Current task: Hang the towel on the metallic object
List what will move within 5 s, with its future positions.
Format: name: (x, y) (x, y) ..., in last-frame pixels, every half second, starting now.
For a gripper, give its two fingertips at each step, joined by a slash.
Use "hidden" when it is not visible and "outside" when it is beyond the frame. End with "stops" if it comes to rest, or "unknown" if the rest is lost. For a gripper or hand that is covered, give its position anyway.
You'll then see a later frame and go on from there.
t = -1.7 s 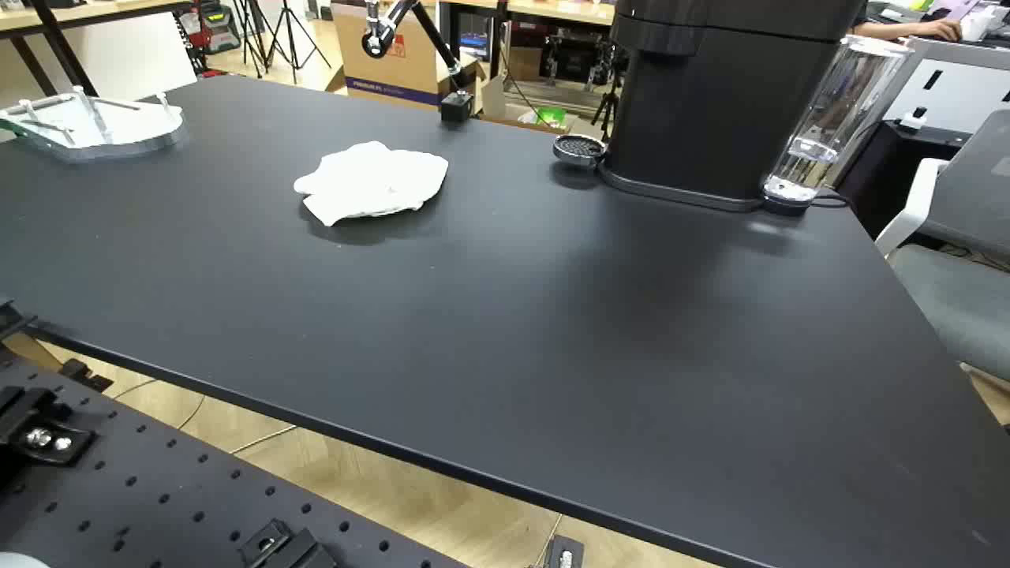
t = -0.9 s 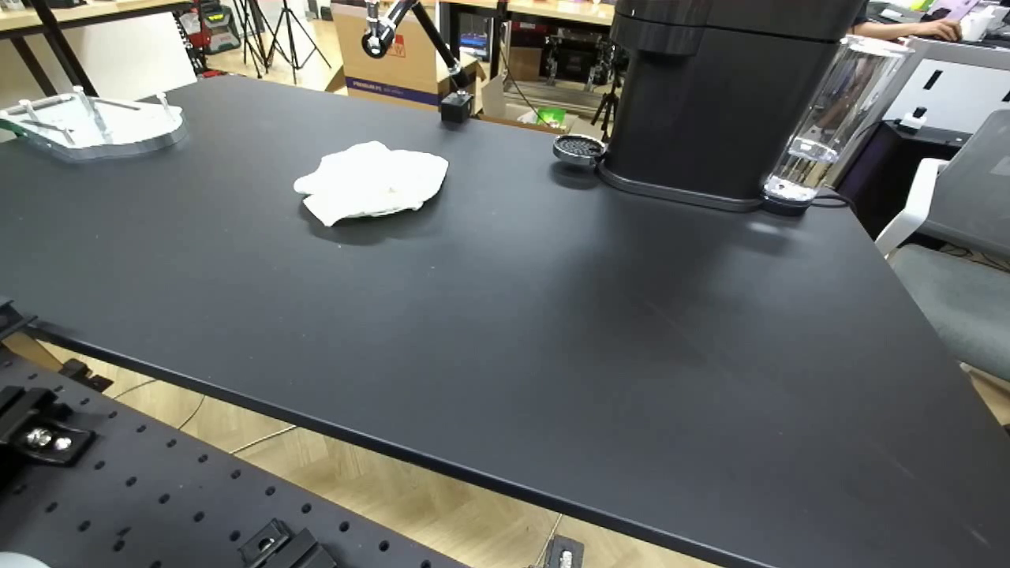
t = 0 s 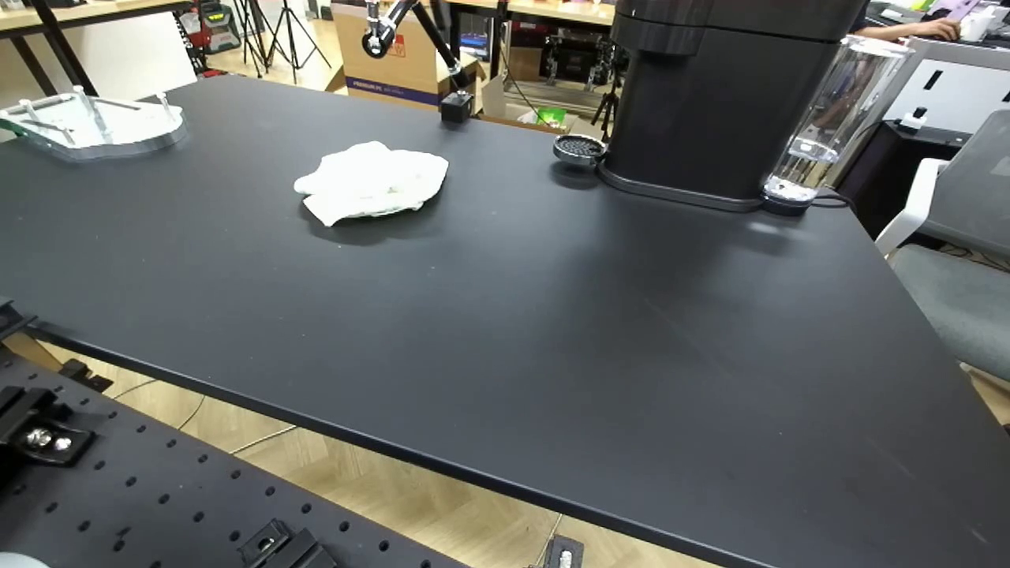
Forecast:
white towel with green pattern: (371, 181) (371, 181) (371, 181) (371, 181) (371, 182) (371, 182) (371, 183) (376, 177) (390, 110) (391, 39) (399, 39)
gripper: outside/(451, 27) (484, 85)/(405, 101) (429, 129)/(358, 136) (393, 155)/(325, 158) (392, 182)/(327, 185) (398, 192)/(357, 193) (386, 193)/(378, 193) (383, 152)/(381, 152) (377, 3)/(375, 4) outside outside

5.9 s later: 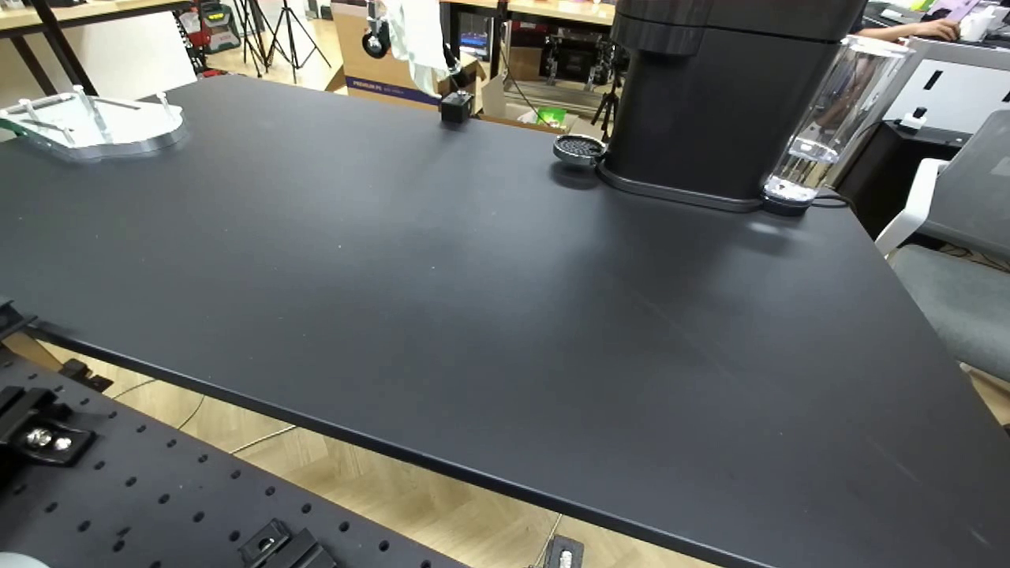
white towel with green pattern: (413, 38) (400, 44) (401, 50) (402, 48) (400, 44) (397, 43) (395, 43) (395, 51) stops
gripper: outside outside outside (334, 1)/(332, 1) (327, 13)/(326, 13) (324, 26)/(323, 26) (338, 23)/(307, 28) (347, 7)/(282, 18) (337, 17)/(299, 23) (322, 18)/(320, 19) (325, 19)/(324, 19)

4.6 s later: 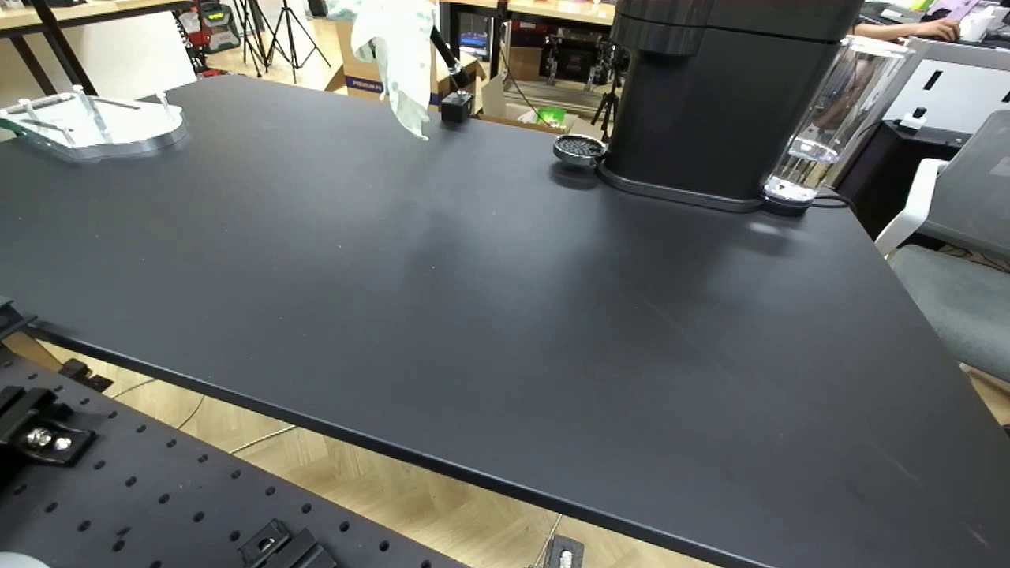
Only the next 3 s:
gripper: (322, 18)/(322, 18) (324, 19)/(324, 19) (322, 32)/(322, 32) (311, 64)/(310, 64) (311, 60)/(311, 60) (332, 31)/(299, 37) outside

